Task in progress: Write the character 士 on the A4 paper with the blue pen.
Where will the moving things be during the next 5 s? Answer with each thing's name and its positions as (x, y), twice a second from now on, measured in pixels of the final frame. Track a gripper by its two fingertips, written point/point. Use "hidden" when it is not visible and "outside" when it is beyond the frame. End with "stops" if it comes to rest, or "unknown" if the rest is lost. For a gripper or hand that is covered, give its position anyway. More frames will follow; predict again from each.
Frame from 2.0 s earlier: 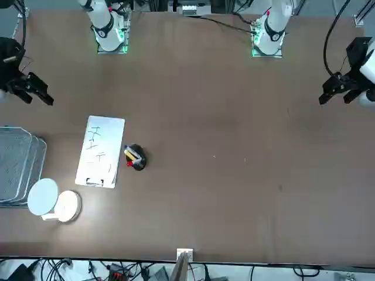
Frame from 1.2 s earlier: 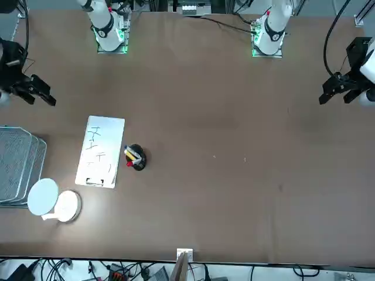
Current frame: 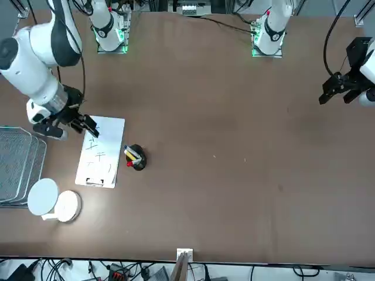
left gripper: (97, 136)/(80, 132) (111, 146)/(96, 138) (117, 153)/(105, 144) (122, 151)/(112, 144) (128, 150)/(118, 145) (130, 149)/(121, 145) (132, 148)/(122, 145) (132, 148)/(123, 147) (134, 153)/(124, 151) (133, 148)/(125, 148) (132, 147)/(125, 147)

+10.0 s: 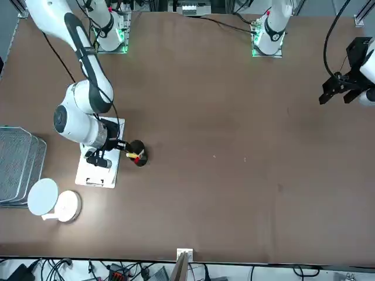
blue pen: (134, 152) (134, 152) (132, 152) (125, 149) (100, 139) (98, 133) (97, 127) (98, 122) (97, 118) stops
left gripper: (132, 149)/(130, 151) (132, 149)/(130, 151) (130, 149)/(128, 151) (121, 144)/(120, 146) (98, 134)/(94, 136) (97, 129)/(94, 131) (97, 124)/(94, 125) (98, 120)/(95, 121) stops

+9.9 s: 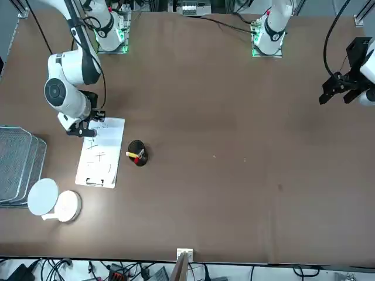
blue pen: (103, 122) (103, 124) (101, 123) (100, 122) (96, 124) (96, 124) (96, 124) (96, 124) (96, 125) (96, 125) (98, 126)
left gripper: (104, 121)/(101, 122) (104, 122)/(100, 123) (103, 122)/(99, 122) (100, 121)/(97, 122) (96, 122)/(93, 123) (96, 122)/(93, 123) (97, 122)/(93, 124) (97, 123)/(93, 124) (97, 124)/(93, 125) (97, 124)/(94, 125) (100, 125)/(96, 125)

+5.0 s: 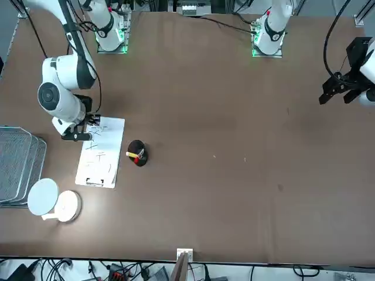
blue pen: (98, 126) (102, 126) (104, 125) (103, 127) (100, 127) (97, 127) (95, 125) (93, 120) (93, 115) stops
left gripper: (100, 125)/(96, 125) (103, 124)/(99, 125) (105, 124)/(101, 125) (104, 126)/(100, 126) (101, 126)/(98, 126) (99, 126)/(95, 126) (96, 124)/(93, 125) (94, 118)/(91, 119) (95, 113)/(92, 114) stops

